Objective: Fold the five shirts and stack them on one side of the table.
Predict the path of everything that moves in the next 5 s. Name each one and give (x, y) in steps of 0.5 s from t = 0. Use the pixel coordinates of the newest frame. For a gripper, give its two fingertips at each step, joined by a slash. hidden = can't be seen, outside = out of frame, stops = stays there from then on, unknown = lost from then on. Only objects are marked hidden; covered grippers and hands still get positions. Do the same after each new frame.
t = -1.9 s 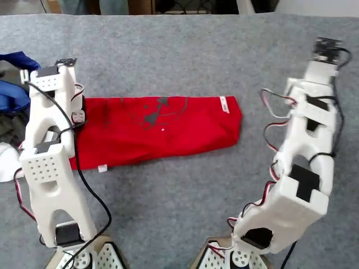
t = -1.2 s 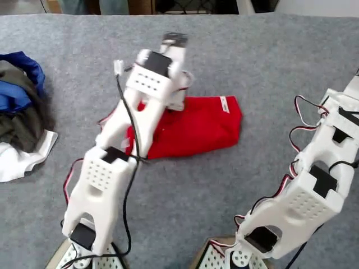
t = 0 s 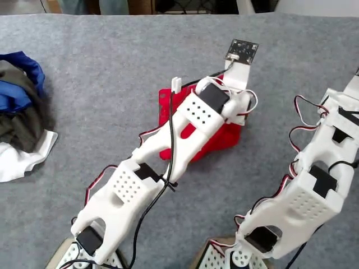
left gripper: (229, 113)/(233, 114) (210, 101)/(226, 104) (149, 88)/(168, 88) (93, 100)/(107, 99) (90, 110)/(103, 109) (89, 114)/(101, 113) stops
right gripper: (346, 120)/(340, 117) (346, 119)/(341, 116) (306, 106)/(300, 105) (234, 95)/(228, 96) (206, 108)/(201, 110) (196, 110)/(190, 112) (200, 110)/(195, 113) (210, 118)/(205, 121) (245, 127)/(240, 129) (232, 111)/(227, 114) (210, 120)/(205, 123)

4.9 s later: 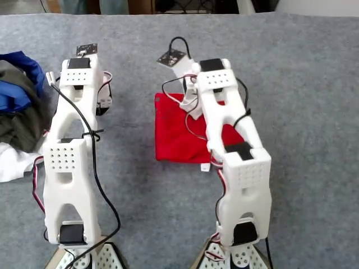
left gripper: (89, 114)/(101, 113) (89, 114)/(101, 113) (89, 113)/(101, 113) (96, 110)/(108, 110) (152, 104)/(163, 106) (165, 107)/(173, 109) (153, 88)/(163, 90) (121, 97)/(132, 100) (104, 122)/(115, 124) (93, 149)/(102, 150) (88, 160)/(97, 161)
right gripper: (206, 117)/(201, 119) (228, 133)/(223, 135) (250, 149)/(245, 151) (270, 152)/(264, 153) (267, 143)/(257, 145) (265, 139)/(253, 141) (271, 143)/(257, 146) (255, 142)/(237, 142) (243, 140)/(228, 138) (232, 137)/(223, 134) (229, 136)/(224, 133)

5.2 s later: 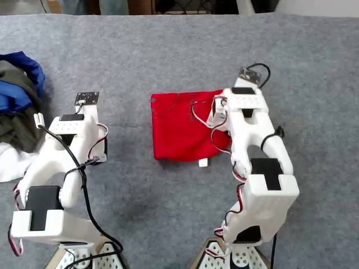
red shirt: (195, 126) (217, 105) (255, 109) (262, 105) (265, 105) (267, 107) stops
left gripper: (88, 160)/(97, 161) (88, 160)/(97, 161) (88, 160)/(97, 161) (88, 160)/(97, 161) (88, 160)/(97, 161) (63, 153)/(73, 152) (48, 149)/(58, 146) outside outside outside outside
right gripper: (230, 135)/(225, 133) (256, 98)/(251, 97) (296, 105)/(292, 103) (302, 100)/(298, 99) (309, 100)/(304, 99) (319, 93)/(307, 89) (315, 86)/(298, 81) (283, 89)/(264, 87) (256, 103)/(236, 104) (254, 109)/(234, 111) (254, 115)/(234, 116)

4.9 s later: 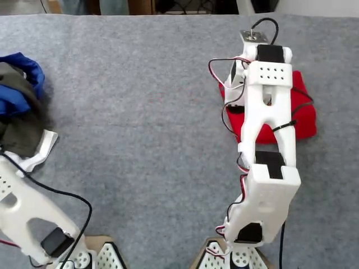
blue shirt with white print: (17, 85) (22, 96) (60, 125) (90, 149) (93, 151) (96, 151) (112, 149) (143, 151) (167, 149) (166, 148) (161, 149)
dark olive shirt: (19, 118) (22, 114) (21, 119) (20, 123) (20, 123) (20, 123) (22, 123) (31, 121) (39, 117) (22, 128) (20, 127)
white shirt: (22, 158) (22, 158) (22, 158) (22, 158) (22, 158) (22, 158) (22, 158) (22, 158) (22, 158) (10, 159) (11, 159)
left gripper: outside outside outside (107, 194)/(134, 189) (44, 156)/(70, 136) (2, 163)/(19, 150) (0, 150)/(11, 138) (2, 134)/(11, 127) (12, 127)/(17, 124) outside outside
right gripper: (254, 110)/(234, 112) (253, 132)/(233, 133) (255, 130)/(235, 132) (241, 127)/(220, 130) (169, 125)/(150, 133) (148, 153)/(137, 162) (184, 161)/(178, 165) (229, 152)/(224, 154) (256, 159)/(251, 161) (250, 160)/(245, 162) (231, 172)/(225, 175)

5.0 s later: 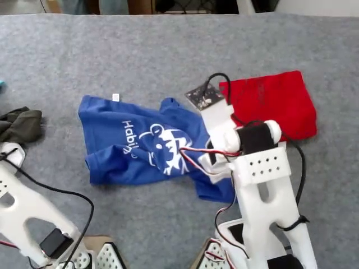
blue shirt with white print: (161, 149) (162, 150) (164, 151) (164, 151) (164, 151) (164, 151) (164, 151) (164, 151) (162, 152) (156, 158) (149, 164)
left gripper: outside outside (49, 91)/(71, 71) (80, 110)/(96, 98) (85, 104)/(100, 92) (79, 102)/(93, 92) (81, 100)/(92, 89) (83, 104)/(93, 97) (80, 109)/(84, 106) (57, 133)/(60, 131) (33, 158)/(36, 156)
right gripper: (231, 172)/(225, 175) (233, 171)/(218, 175) (248, 136)/(225, 138) (231, 122)/(211, 125) (225, 126)/(207, 128) (225, 126)/(207, 128) (225, 126)/(207, 128) (225, 126)/(207, 128) (222, 126)/(204, 128) (207, 125)/(189, 129) (192, 125)/(174, 131)

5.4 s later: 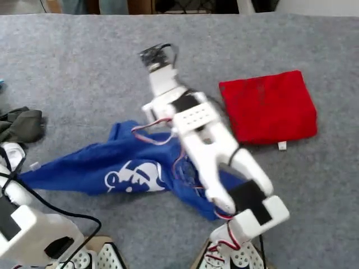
blue shirt with white print: (144, 169) (138, 173) (139, 169) (144, 160) (145, 158) (143, 160) stops
left gripper: (13, 178)/(17, 176) (6, 182)/(10, 180) (9, 171)/(13, 169) (19, 151)/(22, 149) (22, 144)/(26, 141) (22, 144)/(27, 141) (21, 144)/(27, 141) (21, 144)/(28, 139) stops
right gripper: (179, 124)/(162, 132) (172, 133)/(156, 140) (180, 121)/(165, 127) (199, 96)/(184, 100) (196, 97)/(184, 100) (179, 116)/(171, 119) (169, 129)/(164, 132) (176, 104)/(166, 108) (172, 104)/(159, 108) (167, 121)/(158, 124) (164, 129)/(159, 132)

